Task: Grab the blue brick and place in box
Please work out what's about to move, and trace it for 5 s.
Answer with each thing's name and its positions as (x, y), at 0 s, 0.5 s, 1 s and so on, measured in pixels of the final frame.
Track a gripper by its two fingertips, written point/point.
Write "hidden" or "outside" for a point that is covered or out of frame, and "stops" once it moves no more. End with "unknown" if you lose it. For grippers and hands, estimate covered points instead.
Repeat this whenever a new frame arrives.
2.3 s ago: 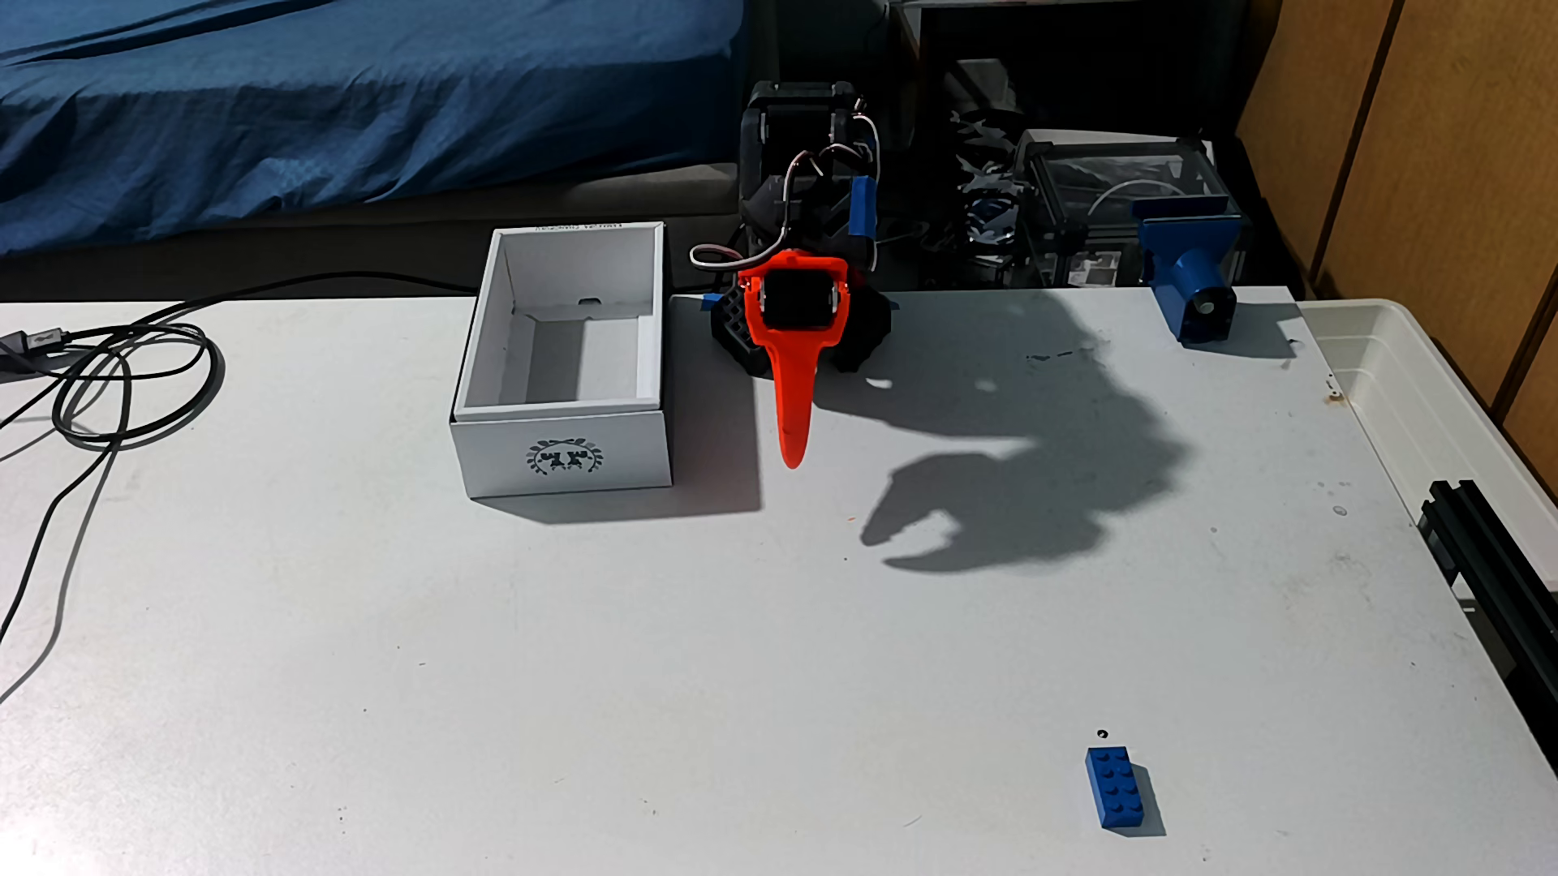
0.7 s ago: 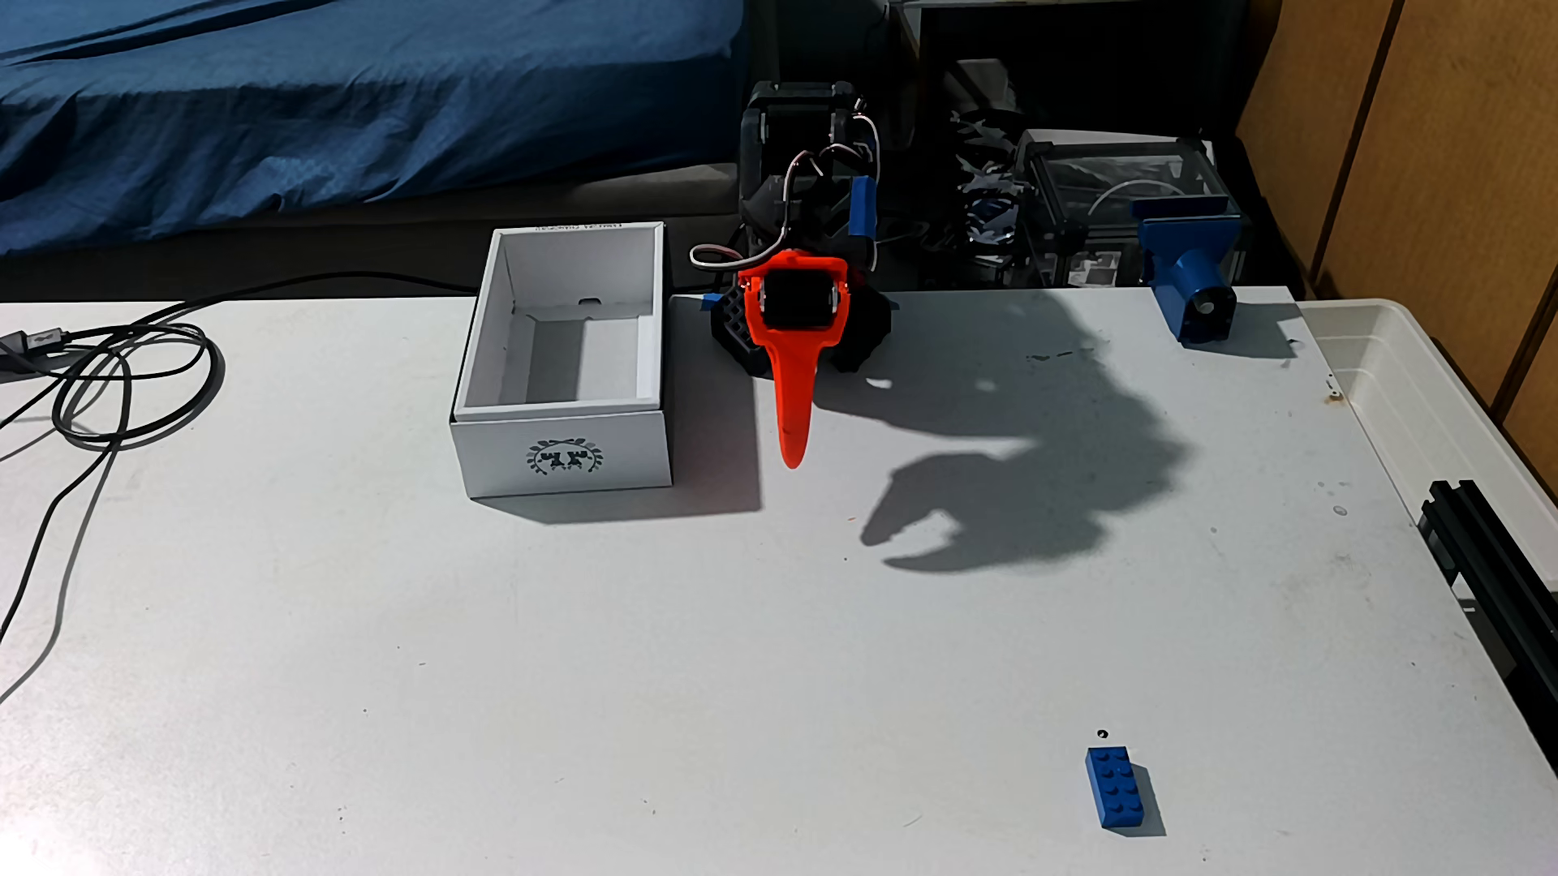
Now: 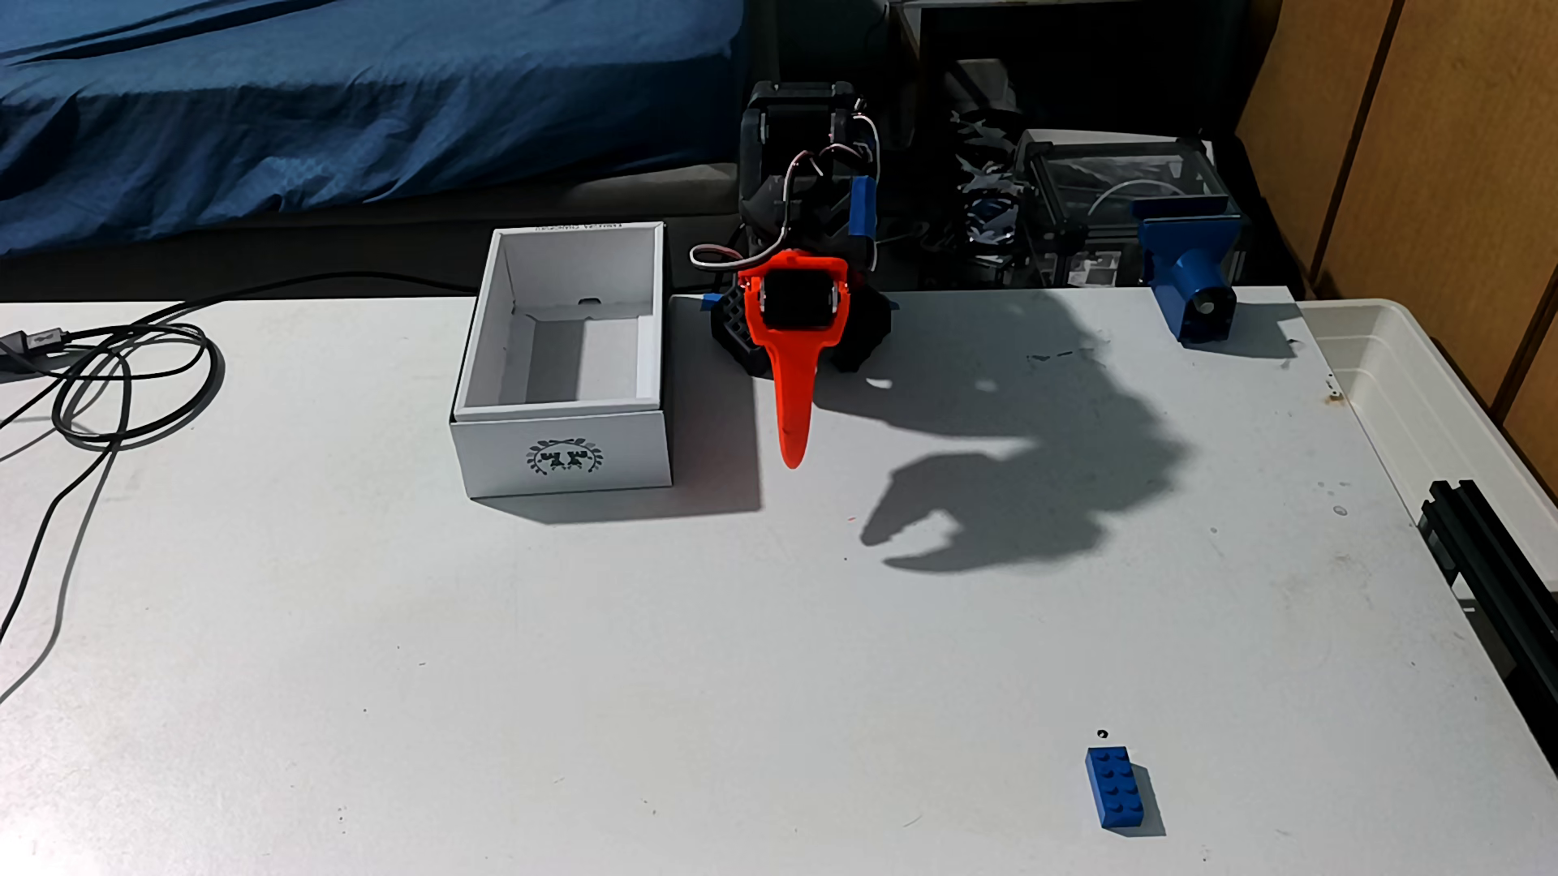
gripper: (792, 468)/(793, 468) (792, 469)/(793, 468) (726, 379)/(725, 375) (643, 179)/(641, 168) (664, 253)/(668, 245) (740, 368)/(747, 364) (749, 415)/(752, 413) (767, 453)/(759, 453) (841, 474)/(832, 473) (961, 499)/(952, 499) (1006, 531)/(977, 536)

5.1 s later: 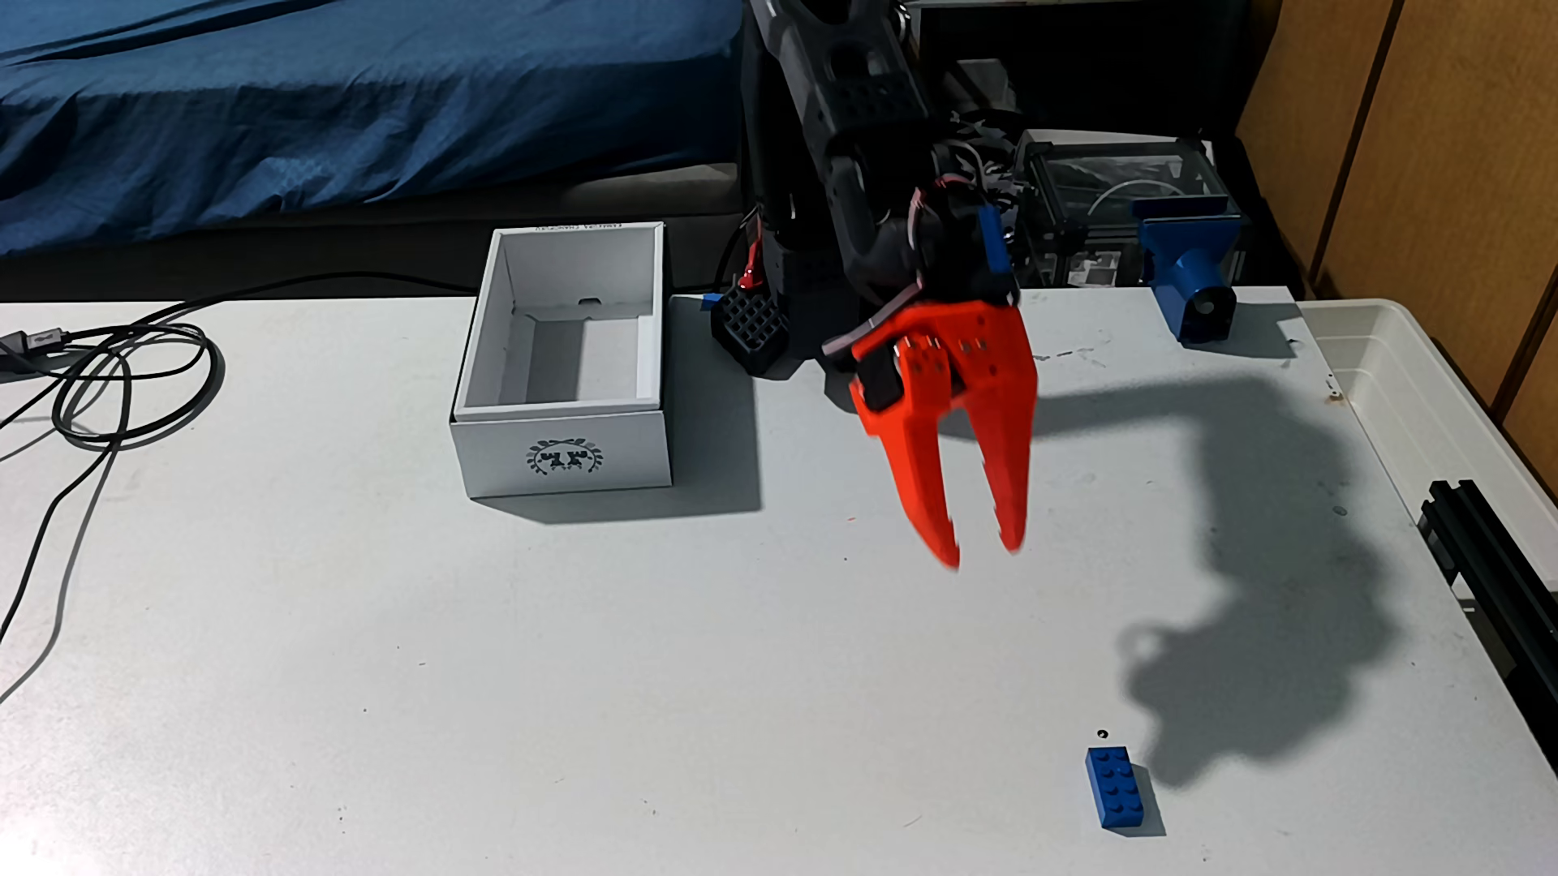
gripper: (1012, 558)/(979, 565) (1054, 682)/(968, 714) (1139, 665)/(1015, 720) (1157, 691)/(1011, 745) (1151, 742)/(1003, 786) (1165, 772)/(1010, 813) (1180, 782)/(1029, 823) (1176, 788)/(1068, 816) (1149, 799)/(1075, 815) (1159, 793)/(1087, 813) (1157, 780)/(1089, 801)

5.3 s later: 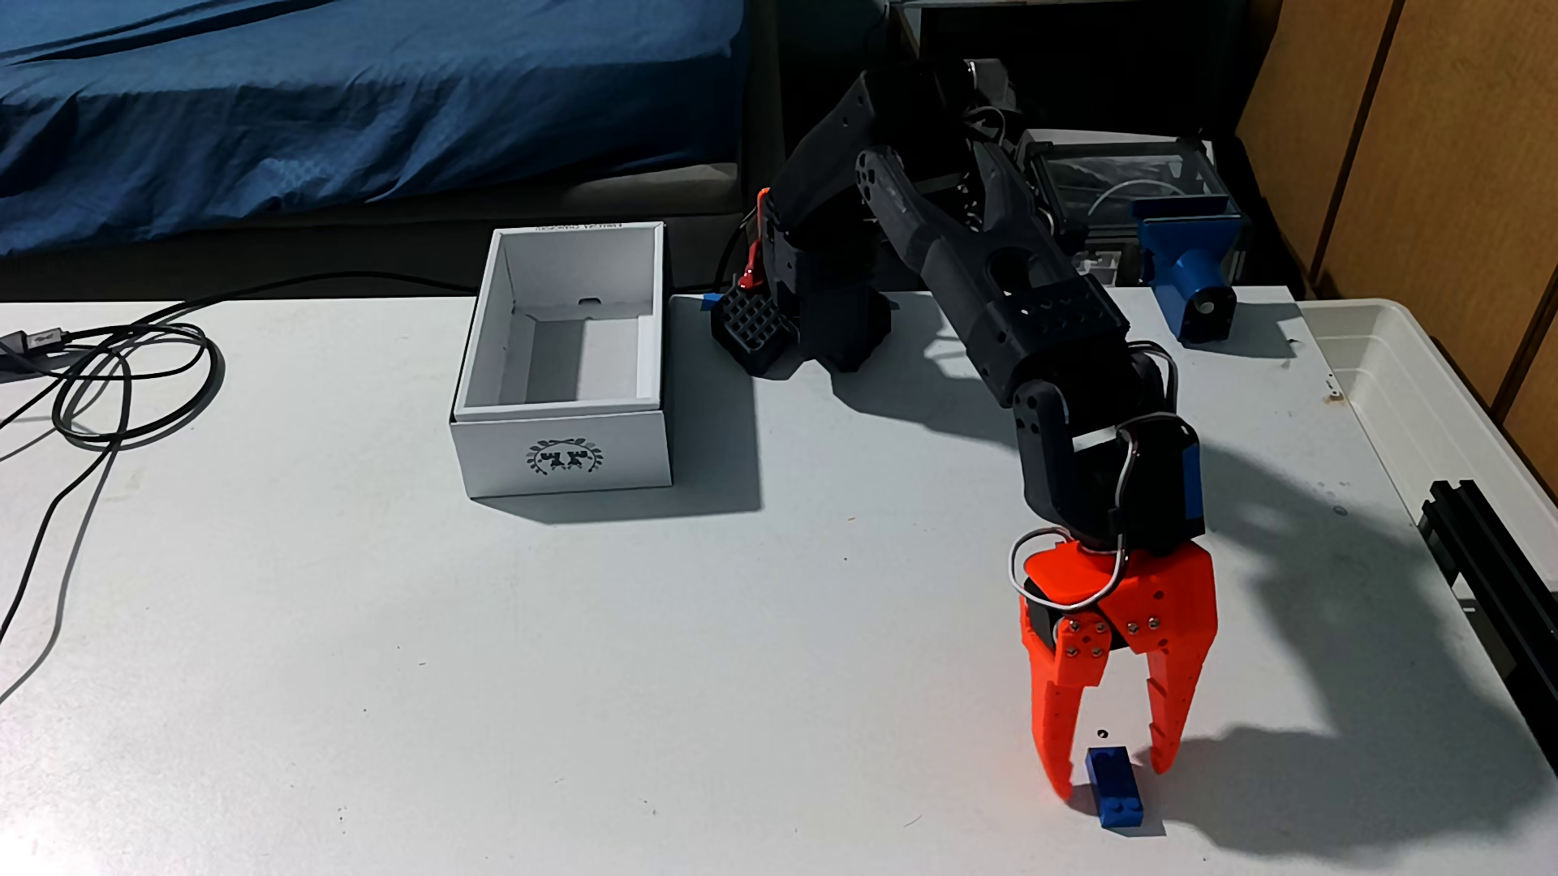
blue brick: (1115, 786) (1120, 784) (1122, 783) (1087, 786) (1020, 710) (780, 501) (604, 338) (566, 307) (555, 312) (543, 305) (532, 352)
gripper: (1156, 779)/(1097, 798) (1136, 775)/(1110, 784) (1126, 779)/(1105, 785) (1109, 785)/(1092, 789) (1056, 712)/(1039, 715) (811, 510)/(793, 510) (597, 337)/(580, 336) (590, 279)/(576, 277) (557, 325)/(544, 323) (543, 300)/(532, 296) (541, 296)/(529, 292)

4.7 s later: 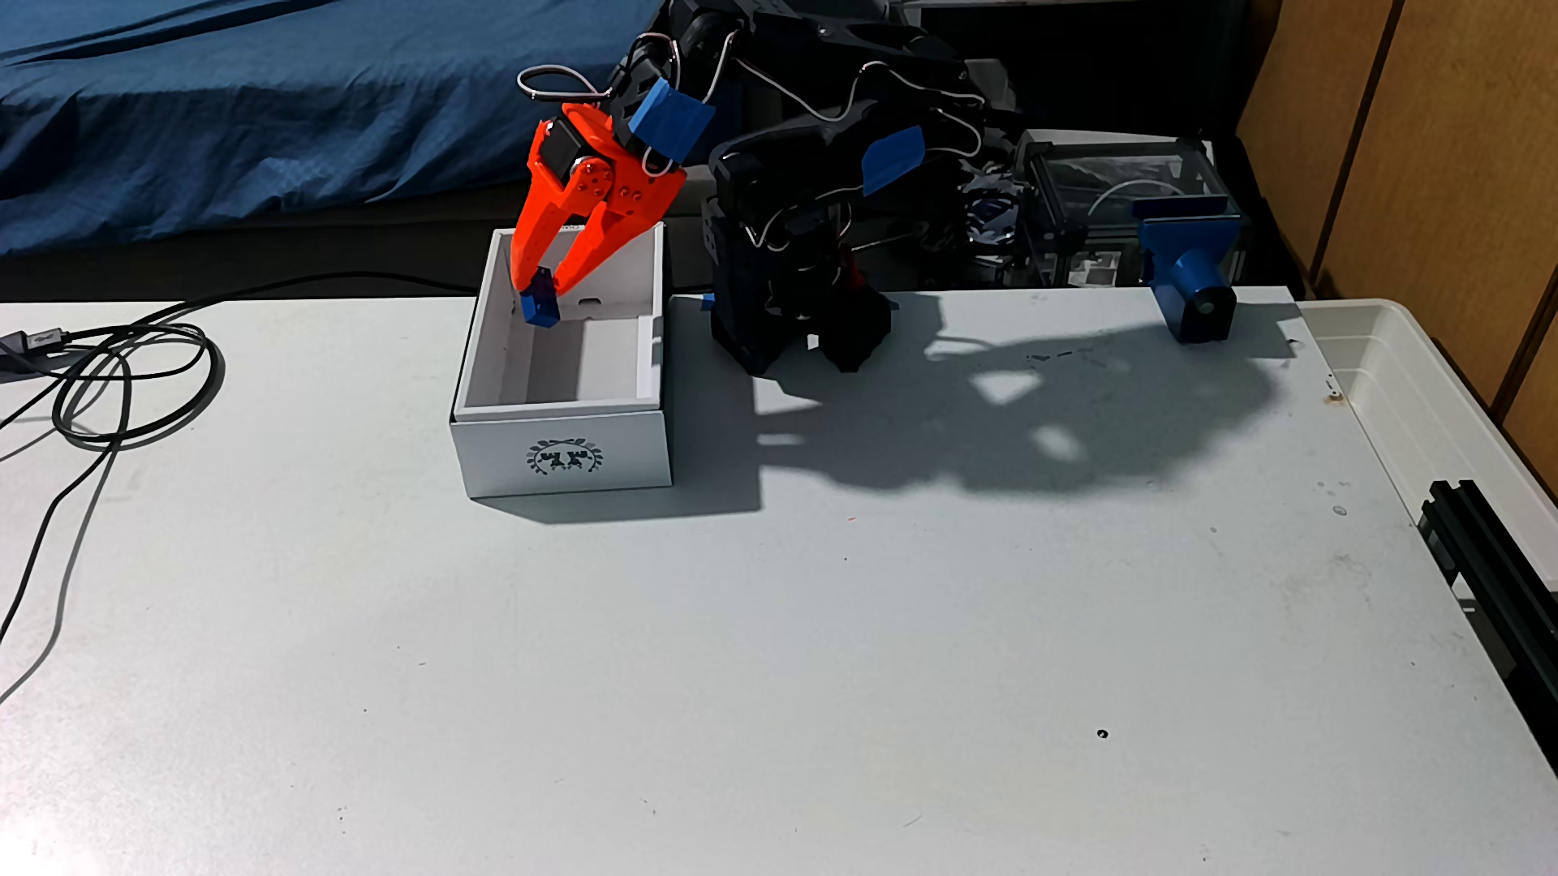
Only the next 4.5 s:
blue brick: (538, 297) (528, 389) (567, 367) stops
gripper: (541, 296)/(530, 292) (541, 299)/(514, 291) (541, 303)/(485, 287) (565, 340)/(556, 338) (700, 347)/(701, 338) (862, 389)/(866, 380) (822, 340)/(822, 340) (787, 438)/(787, 438) (801, 477)/(801, 477) (803, 478)/(803, 478)

